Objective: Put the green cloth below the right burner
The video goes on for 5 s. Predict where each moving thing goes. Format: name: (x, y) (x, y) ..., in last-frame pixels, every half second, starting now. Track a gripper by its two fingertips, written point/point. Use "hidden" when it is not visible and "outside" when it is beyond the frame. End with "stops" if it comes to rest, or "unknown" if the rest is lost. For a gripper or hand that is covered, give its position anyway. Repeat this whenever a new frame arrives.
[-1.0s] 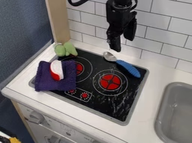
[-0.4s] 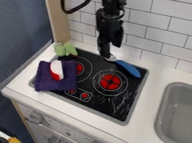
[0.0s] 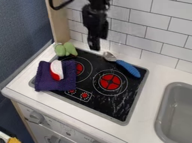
green plush toy: (65, 50) (65, 50) (65, 50) (65, 50) (62, 53) (62, 53) (60, 44) (65, 47) (76, 74) (85, 90) (94, 96)
black robot gripper: (95, 50)/(104, 38) (84, 44)/(88, 33) (77, 48)/(81, 38) (75, 55)/(78, 44) (73, 56)/(75, 47) (72, 55)/(74, 50) (70, 46)/(72, 41) (77, 49)/(79, 45) (86, 80)/(90, 75) (91, 99)/(97, 94) (98, 106)/(104, 101)

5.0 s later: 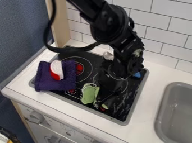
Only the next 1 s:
black robot gripper: (98, 106)/(104, 101) (97, 108)/(108, 98) (100, 94)/(112, 82)

